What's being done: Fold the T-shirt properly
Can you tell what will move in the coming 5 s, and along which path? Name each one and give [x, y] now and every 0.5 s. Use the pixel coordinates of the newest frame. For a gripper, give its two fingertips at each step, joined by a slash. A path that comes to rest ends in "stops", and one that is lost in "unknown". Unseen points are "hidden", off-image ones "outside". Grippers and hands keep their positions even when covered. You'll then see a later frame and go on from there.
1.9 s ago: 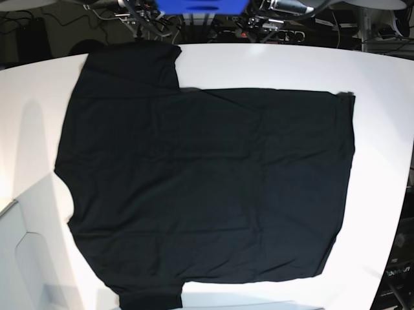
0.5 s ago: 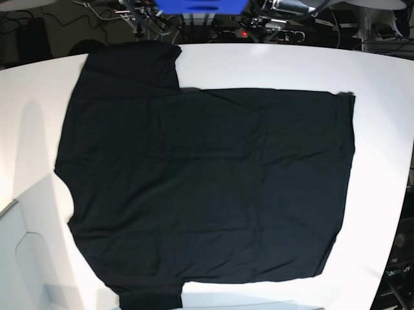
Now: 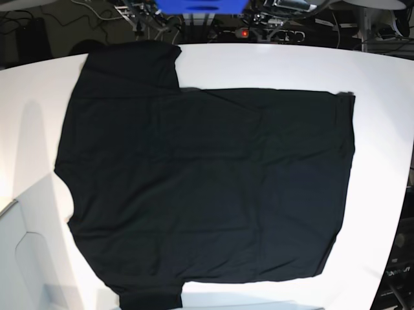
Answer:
robot's left gripper: [257, 20]/[257, 20] [272, 17]/[272, 17] [270, 12]/[270, 12] [293, 38]/[293, 38] [292, 57]/[292, 57] [325, 75]/[306, 75] [333, 83]/[316, 85] [333, 81]/[316, 83] [333, 81]/[316, 83] [333, 81]/[316, 83] [351, 85]/[335, 89]
robot's right gripper: [147, 11]/[146, 11] [151, 2]/[151, 2] [140, 8]/[139, 8] [123, 32]/[123, 32] [104, 62]/[103, 61] [107, 76]/[100, 76] [113, 79]/[96, 78] [103, 68]/[88, 67] [101, 62]/[86, 60] [101, 61]/[87, 59] [95, 63]/[94, 63]

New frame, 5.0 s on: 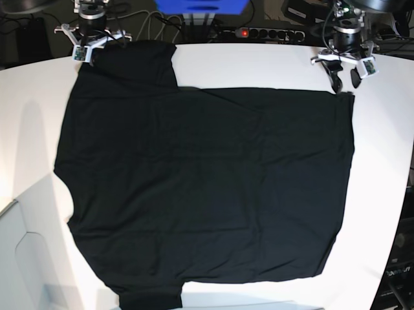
robot's left gripper: [351, 85]/[335, 89] [351, 82]/[335, 86] [351, 82]/[335, 86] [351, 82]/[335, 86] [351, 82]/[335, 86] [361, 86]/[346, 91] [359, 90]/[345, 96] [360, 100]/[346, 107] [353, 101]/[351, 102] [352, 95]/[352, 96] [352, 94]/[351, 94]
robot's right gripper: [95, 63]/[94, 63] [92, 67]/[91, 67] [90, 62]/[86, 61] [96, 65]/[79, 63] [99, 69]/[84, 67] [91, 68]/[90, 67] [90, 70]/[89, 70] [89, 70]/[89, 70] [90, 70]/[89, 70] [80, 76]/[80, 76] [93, 74]/[93, 74]

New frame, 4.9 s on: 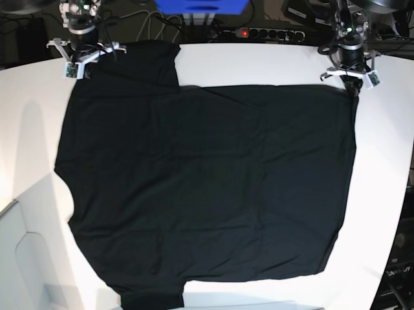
black T-shirt: [198, 174] [198, 174] [198, 174] [198, 173] [198, 172] [197, 167] [196, 161] [195, 160] [195, 173] [195, 185] [197, 189]
robot's left gripper: [352, 94]/[352, 94] [352, 94]/[352, 95] [352, 94]/[351, 95] [352, 94]/[351, 95] [352, 92]/[352, 92] [359, 85]/[359, 85] [355, 76]/[354, 76] [358, 90]/[357, 90] [360, 101]/[359, 102] [362, 114]/[362, 115] [367, 136]/[366, 136]
robot's right gripper: [92, 76]/[91, 75] [94, 74]/[81, 74] [96, 70]/[81, 69] [96, 74]/[94, 74] [83, 73]/[81, 73] [76, 73]/[75, 73] [65, 67]/[64, 67] [83, 84]/[81, 84] [79, 117]/[77, 117] [71, 153]/[70, 153] [83, 163]/[82, 163]

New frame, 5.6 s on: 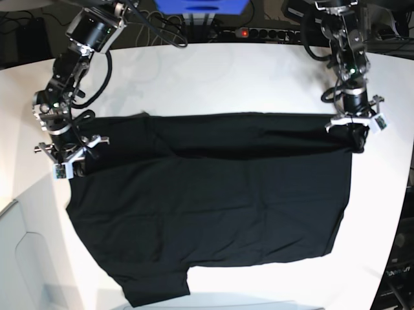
black T-shirt: [199, 192] [199, 194] [199, 194] [199, 194] [199, 194] [199, 194] [199, 194] [198, 193] [197, 184] [194, 166] [190, 150]
robot's left gripper: [357, 146]/[357, 147] [357, 155]/[357, 155] [353, 161]/[353, 161] [351, 160]/[350, 160] [363, 161]/[343, 171] [368, 121]/[350, 133] [358, 130]/[340, 141] [349, 138]/[348, 139] [349, 130]/[348, 131] [344, 99]/[343, 100] [340, 84]/[339, 85]
robot's right gripper: [86, 174]/[85, 175] [88, 182]/[87, 182] [93, 181]/[92, 181] [91, 180]/[90, 180] [79, 183]/[62, 183] [69, 153]/[53, 152] [74, 148]/[58, 147] [71, 147]/[61, 146] [65, 131]/[63, 131] [55, 102]/[54, 102] [44, 87]/[43, 87]

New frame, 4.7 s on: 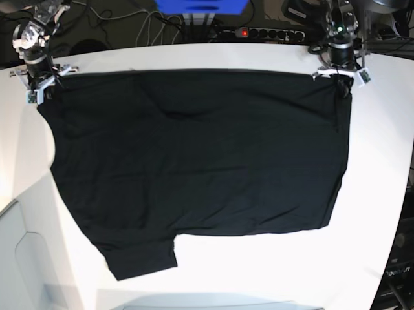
black T-shirt: [193, 157] [188, 146] [188, 144] [186, 138] stops
robot's left gripper: [342, 93]/[341, 94] [338, 76]/[337, 76] [337, 70]/[335, 70] [337, 69]/[336, 70] [345, 64]/[326, 71] [367, 69]/[344, 82] [389, 129]/[366, 144] [380, 178]/[357, 193] [357, 194]/[334, 205] [340, 191]/[316, 199] [328, 193]/[309, 198]
robot's right gripper: [52, 94]/[51, 94] [44, 87]/[43, 87] [44, 86]/[42, 86] [43, 80]/[42, 80] [46, 85]/[30, 84] [34, 92]/[18, 89] [54, 169]/[37, 169] [78, 213]/[63, 213] [74, 209]/[60, 206] [75, 203]/[63, 200] [76, 201]/[66, 199]

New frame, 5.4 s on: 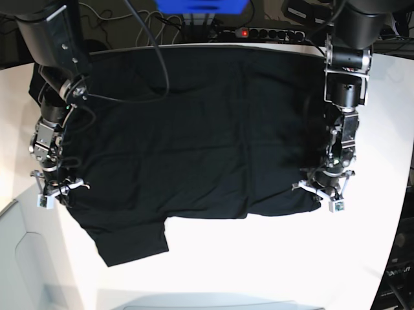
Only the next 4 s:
black T-shirt: [186, 138] [185, 137] [185, 135] [184, 123] [182, 115] [180, 111] stops
robot's left gripper: [316, 197]/[315, 197] [319, 201]/[318, 202] [326, 197]/[325, 198] [338, 187]/[337, 187] [334, 148]/[332, 148] [335, 135]/[320, 142] [344, 159]/[326, 166] [338, 151]/[321, 159] [325, 157]/[324, 157]
robot's right gripper: [71, 200]/[70, 199] [68, 195]/[67, 194] [65, 197]/[63, 197] [51, 178]/[49, 178] [47, 152]/[46, 152] [59, 149]/[49, 148] [57, 158]/[45, 157] [57, 158]/[44, 157] [51, 173]/[38, 172]

